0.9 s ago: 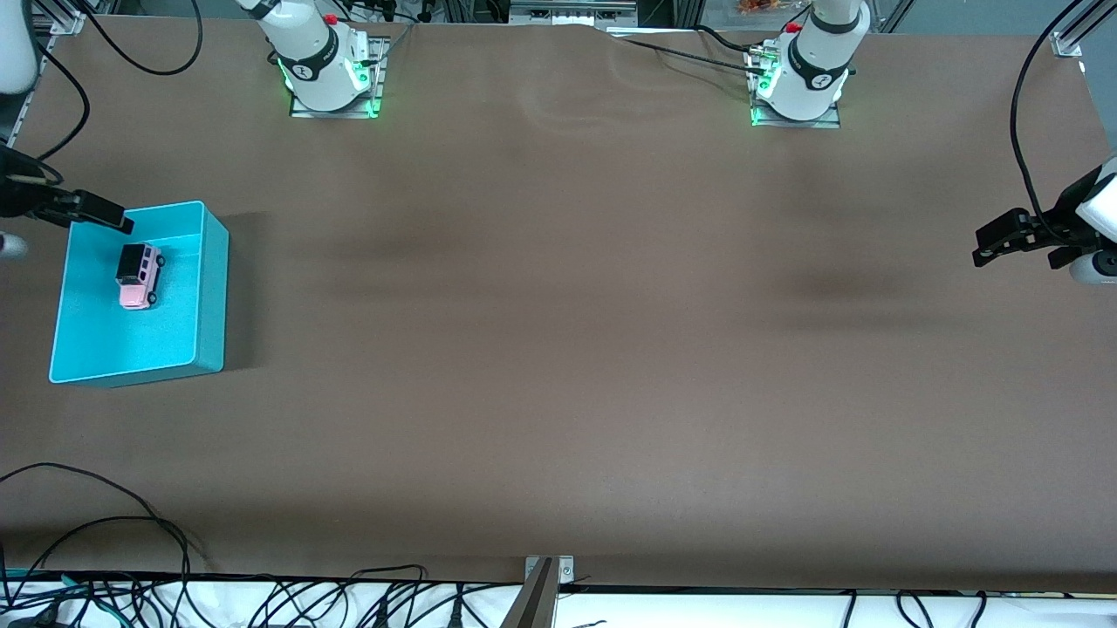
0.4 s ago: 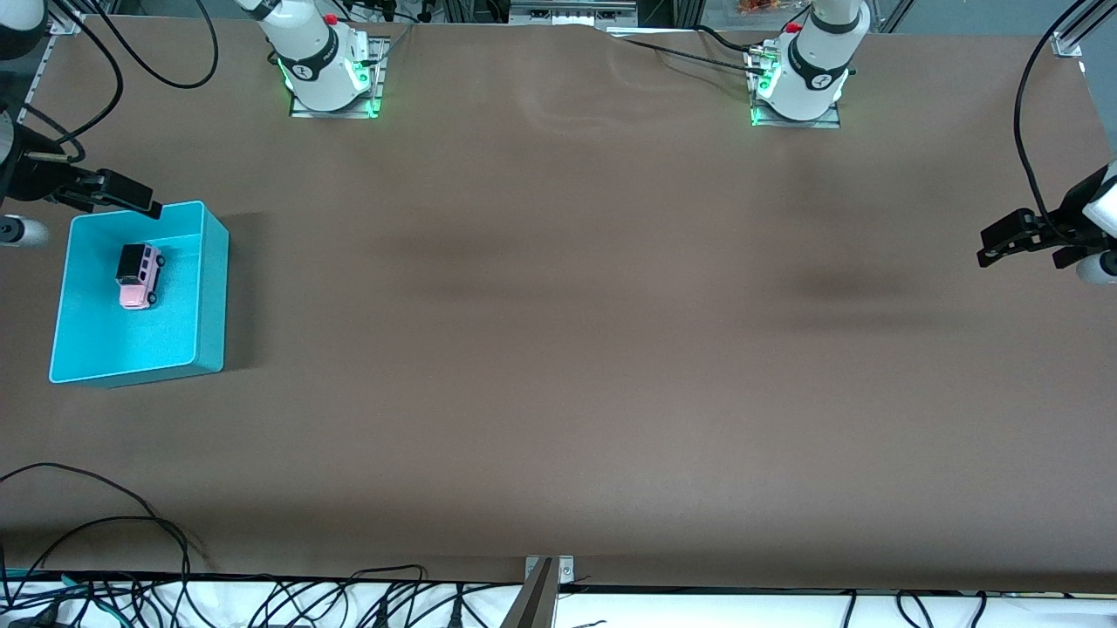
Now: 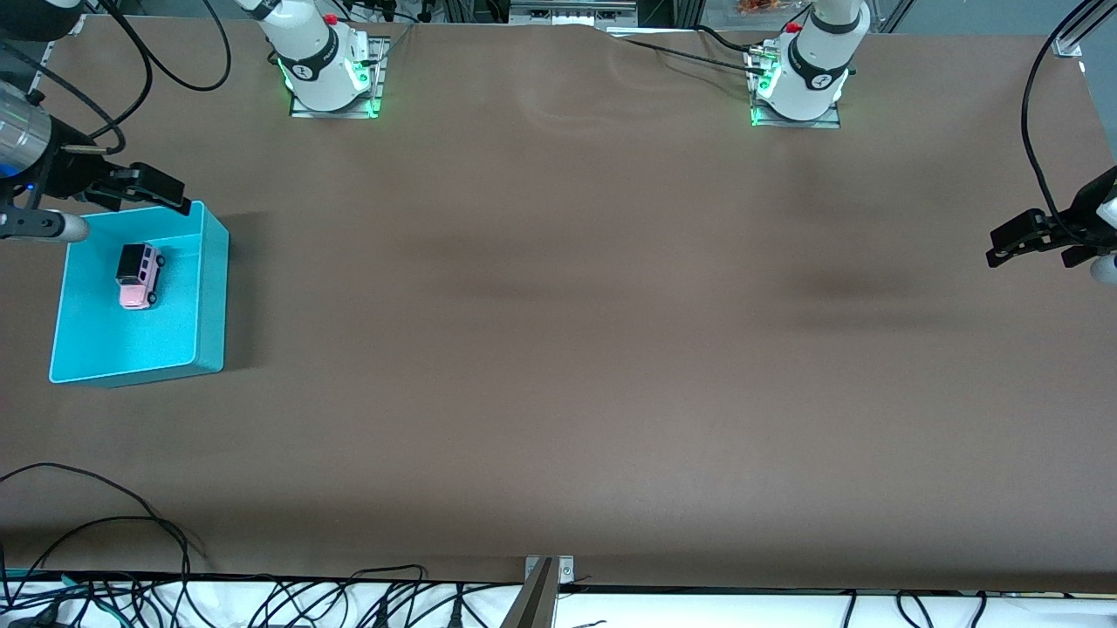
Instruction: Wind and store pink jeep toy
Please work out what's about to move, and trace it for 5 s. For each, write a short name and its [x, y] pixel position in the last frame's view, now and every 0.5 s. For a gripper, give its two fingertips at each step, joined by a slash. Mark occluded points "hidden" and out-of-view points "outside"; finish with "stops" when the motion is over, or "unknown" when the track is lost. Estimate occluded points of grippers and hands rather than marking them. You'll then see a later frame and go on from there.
robot's right gripper: [122, 205]/[185, 208] [116, 205]/[181, 206] [99, 209]/[165, 211] [81, 206]/[147, 208] [82, 207]/[149, 208] [59, 207]/[130, 208] stops

